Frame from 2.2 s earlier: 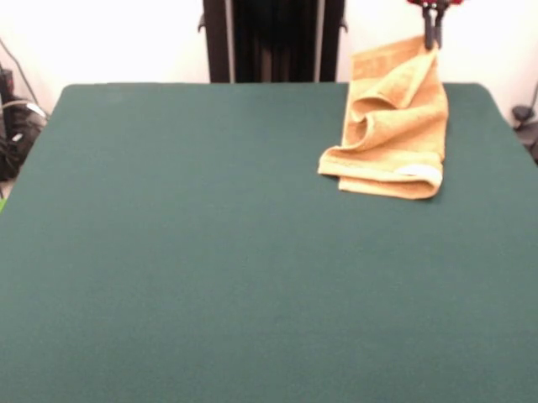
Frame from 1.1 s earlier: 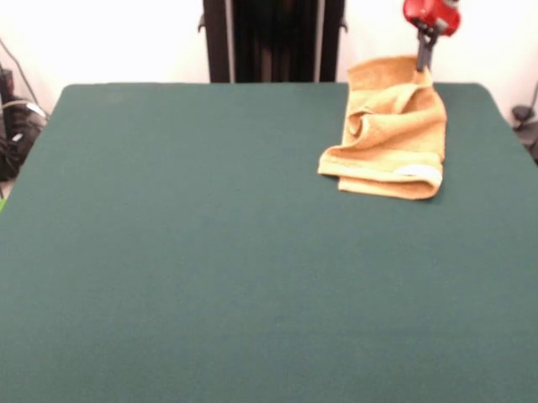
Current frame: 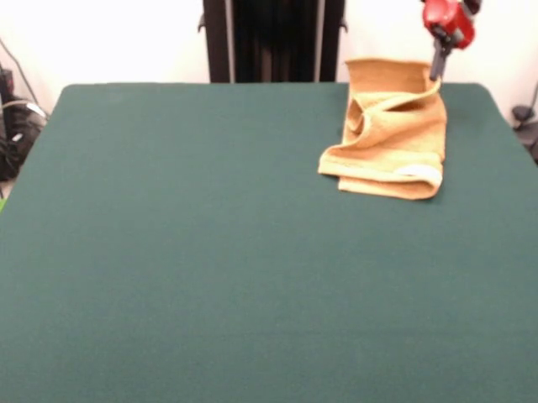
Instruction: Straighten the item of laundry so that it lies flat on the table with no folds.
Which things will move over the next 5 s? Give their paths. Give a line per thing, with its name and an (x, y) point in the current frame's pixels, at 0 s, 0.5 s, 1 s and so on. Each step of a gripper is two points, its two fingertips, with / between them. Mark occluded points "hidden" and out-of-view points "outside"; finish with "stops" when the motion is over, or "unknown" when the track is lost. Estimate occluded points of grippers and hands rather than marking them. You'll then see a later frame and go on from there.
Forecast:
gripper: (435, 83)/(435, 83) (454, 96)/(454, 96) (472, 114)/(472, 114) (482, 121)/(475, 111) (497, 118)/(488, 108) (446, 104)/(426, 96) (277, 125)/(246, 114) (258, 144)/(227, 133) (278, 151)/(248, 140) (303, 163)/(273, 149) (331, 202)/(308, 182)

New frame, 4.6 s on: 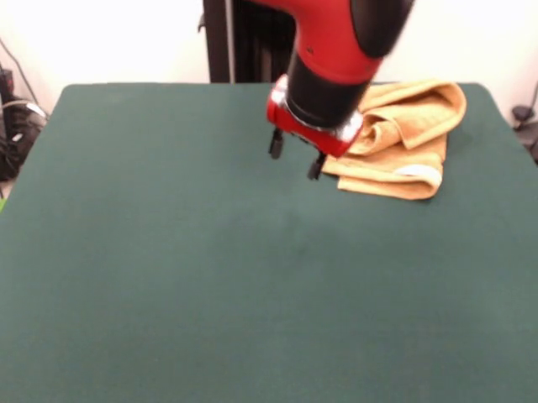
gripper: (311, 179)/(284, 163) (342, 205)/(323, 184) (366, 183)/(349, 159) (387, 155)/(370, 132) (381, 146)/(364, 121) (368, 168)/(350, 144) (356, 203)/(339, 180) (365, 184)/(348, 161) (391, 160)/(372, 137) (394, 154)/(376, 131) (381, 146)/(363, 125)

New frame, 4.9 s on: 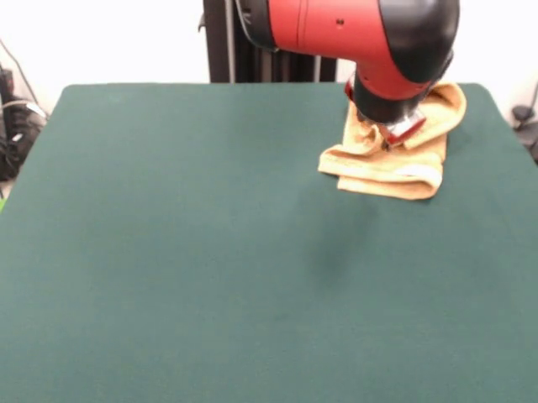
orange towel: (396, 138) (395, 138) (395, 139) (395, 139) (395, 139) (396, 139) (397, 139) (401, 139) (406, 139) (409, 140) (412, 141)
gripper: (384, 147)/(366, 125) (374, 147)/(356, 126) (383, 158)/(365, 138) (385, 166)/(367, 147) (383, 164)/(371, 153) (379, 161)/(379, 161) (380, 161)/(380, 161) (403, 158)/(403, 158) (448, 151)/(448, 151) (458, 155)/(458, 155) (463, 165)/(463, 165)

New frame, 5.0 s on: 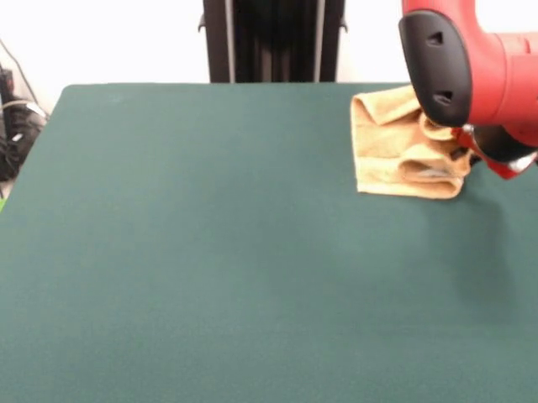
orange towel: (412, 141) (426, 140) (447, 144) (466, 155) (476, 167) (479, 172) stops
gripper: (463, 165)/(463, 165) (489, 160)/(489, 160) (526, 139)/(526, 139) outside outside outside/(527, 161) outside/(523, 148) (534, 119)/(507, 88) (471, 75)/(443, 42) (418, 95)/(402, 77) (421, 103)/(421, 103)

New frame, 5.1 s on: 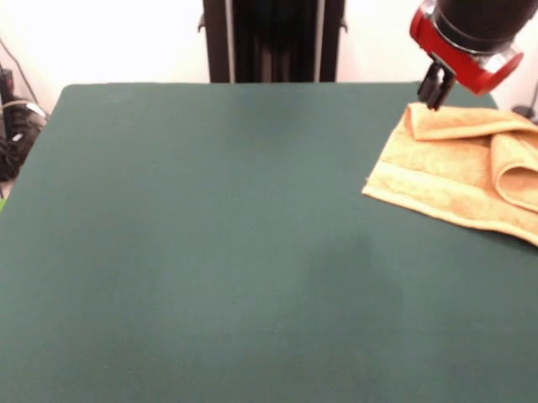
gripper: (432, 106)/(432, 106) (445, 109)/(445, 109) (439, 124)/(439, 124) (427, 132)/(427, 132) (419, 147)/(419, 147) (410, 162)/(410, 162) (398, 177)/(398, 177) (393, 185)/(393, 185) (393, 185)/(393, 185) (391, 186)/(391, 186) (389, 188)/(389, 188)

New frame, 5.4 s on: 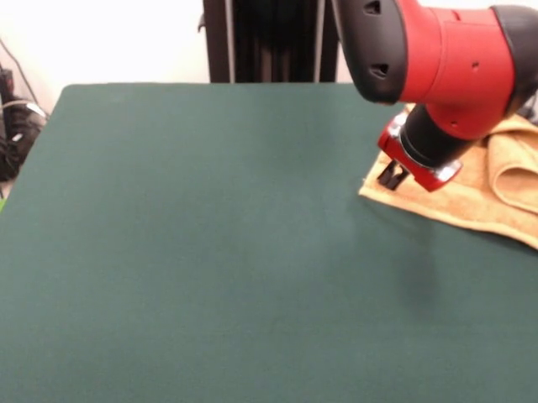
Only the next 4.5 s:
orange towel: (477, 174) (476, 175) (469, 179) (439, 189) (403, 194) (357, 198) (300, 203) (262, 206) (236, 207) (229, 207)
gripper: (387, 189)/(387, 189) (383, 189)/(383, 189) (373, 191)/(373, 191) (330, 194)/(330, 194) (294, 197)/(294, 197) (254, 200)/(254, 200) (204, 202)/(204, 202) (157, 203)/(157, 203) (132, 202)/(132, 202) (115, 200)/(115, 200)

